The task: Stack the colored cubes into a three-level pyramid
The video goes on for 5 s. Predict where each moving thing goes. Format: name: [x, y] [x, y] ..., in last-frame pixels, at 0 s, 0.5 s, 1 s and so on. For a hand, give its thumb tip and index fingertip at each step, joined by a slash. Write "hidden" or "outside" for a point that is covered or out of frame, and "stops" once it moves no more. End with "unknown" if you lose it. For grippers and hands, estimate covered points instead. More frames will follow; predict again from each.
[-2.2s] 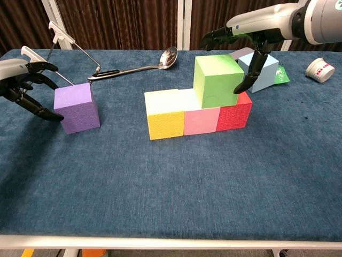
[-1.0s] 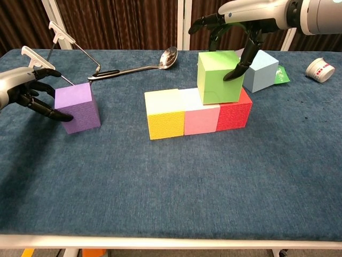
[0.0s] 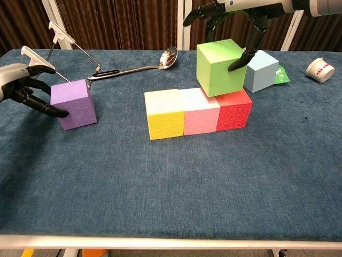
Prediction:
green cube: [221, 67] [219, 72] [218, 76] [218, 78] [218, 79] stops
purple cube: [74, 104] [72, 95] [70, 92] [68, 92] [66, 92] [66, 92] [65, 92] [65, 84] [77, 67] [119, 71] [137, 77]
left robot hand: [68, 114]/[55, 72] [66, 105]/[53, 63] [63, 101]/[50, 59] [61, 101]/[48, 59] [59, 102]/[46, 59] [59, 102]/[46, 60] [58, 102]/[46, 60] [58, 94]/[45, 50] [69, 79]/[58, 29] [112, 83]/[101, 30] [132, 88]/[117, 37]
right robot hand: [229, 70]/[184, 25] [227, 75]/[182, 30] [226, 78]/[181, 33] [225, 80]/[182, 34] [224, 82]/[183, 36] [224, 83]/[183, 38] [225, 84]/[184, 39] [232, 73]/[189, 33] [250, 12]/[211, 0] outside outside

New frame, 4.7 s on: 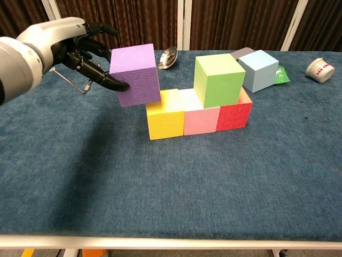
purple cube: [135, 75] [139, 78] [152, 80] [164, 85] stops
left robot hand: [129, 87]/[118, 34] [134, 89]/[117, 39] [147, 90]/[128, 41] [159, 95]/[139, 46] [162, 94]/[142, 46] [161, 94]/[142, 43] [117, 87]/[107, 29] [50, 87]/[44, 27] [12, 94]/[7, 37] [3, 101]/[0, 45] [4, 103]/[0, 48]
right robot hand: outside outside outside outside [296, 2]/[256, 0] [294, 2]/[255, 0] [273, 12]/[235, 0] [225, 43]/[189, 3] [185, 82]/[151, 29] [170, 93]/[138, 43] [165, 87]/[136, 39]

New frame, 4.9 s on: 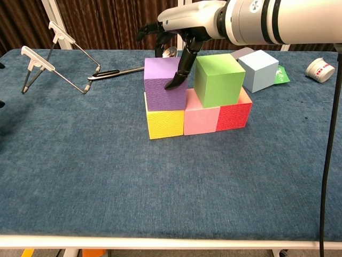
purple cube: [166, 84] [164, 79] [165, 75] [172, 77] [175, 80] [176, 82] [179, 83] [181, 83] stops
left robot hand: [4, 104]/[0, 49] [4, 99]/[0, 45] [4, 97]/[0, 43] [5, 102]/[0, 47] [6, 105]/[0, 50] [6, 106]/[0, 52] [7, 107]/[0, 52] [8, 106]/[0, 52] stops
right robot hand: [165, 88]/[137, 40] [164, 82]/[132, 36] [167, 77]/[130, 33] [175, 79]/[135, 34] [178, 83]/[139, 38] [180, 84]/[141, 41] [182, 85]/[143, 42] [185, 87]/[145, 44] [185, 89]/[145, 46] [188, 89]/[148, 49] [190, 88]/[148, 47]

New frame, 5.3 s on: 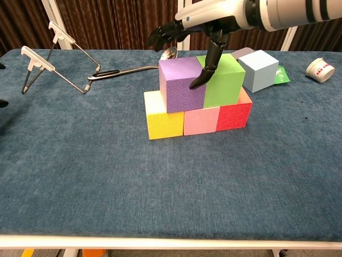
left robot hand: [8, 103]/[0, 49] [4, 104]/[0, 50] [4, 104]/[0, 50] [5, 106]/[0, 52] [5, 106]/[0, 53] [4, 108]/[0, 54] [4, 108]/[0, 55] [4, 108]/[0, 55] [4, 108]/[0, 55] [21, 94]/[12, 37] [71, 85]/[61, 30]
right robot hand: [190, 88]/[147, 46] [176, 88]/[138, 43] [173, 84]/[136, 39] [174, 84]/[137, 40] [174, 83]/[137, 38] [174, 85]/[138, 41] [175, 86]/[139, 43] [179, 87]/[143, 45] [179, 86]/[140, 44] [175, 74]/[136, 27] [196, 44]/[160, 0]

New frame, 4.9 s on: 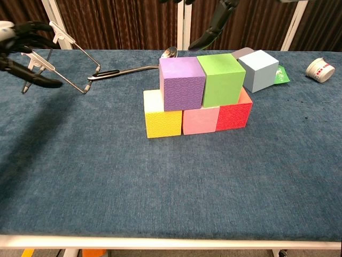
left robot hand: [61, 84]/[52, 28] [107, 90]/[96, 36] [127, 91]/[113, 36] [147, 92]/[132, 37] [157, 94]/[143, 39] [165, 95]/[150, 40] [164, 94]/[149, 39] [131, 85]/[116, 30] [65, 82]/[49, 25] [37, 84]/[19, 25] [28, 85]/[9, 26]
right robot hand: [189, 49]/[152, 0] [224, 25]/[190, 0] [239, 20]/[203, 0] [250, 19]/[213, 0] [256, 22]/[219, 0] [258, 24]/[221, 0] [261, 24]/[224, 0] [251, 27]/[214, 0] [231, 52]/[189, 5] [209, 89]/[163, 31] [186, 105]/[143, 52]

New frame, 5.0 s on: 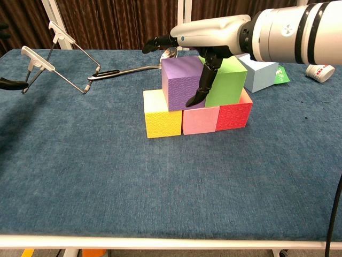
left robot hand: [28, 85]/[9, 26] [26, 87]/[6, 28] [24, 87]/[4, 28] [22, 88]/[2, 30] [22, 88]/[2, 30] [22, 88]/[2, 29] [19, 85]/[1, 27] [7, 82]/[0, 26] [5, 85]/[0, 30] [10, 89]/[0, 32] [14, 94]/[0, 35]
right robot hand: [186, 105]/[143, 52] [180, 102]/[140, 51] [178, 108]/[139, 60] [175, 109]/[136, 62] [173, 108]/[136, 61] [174, 104]/[136, 57] [175, 75]/[136, 26] [227, 23]/[190, 4] [260, 63]/[227, 25] [268, 74]/[236, 38] [265, 80]/[236, 47]

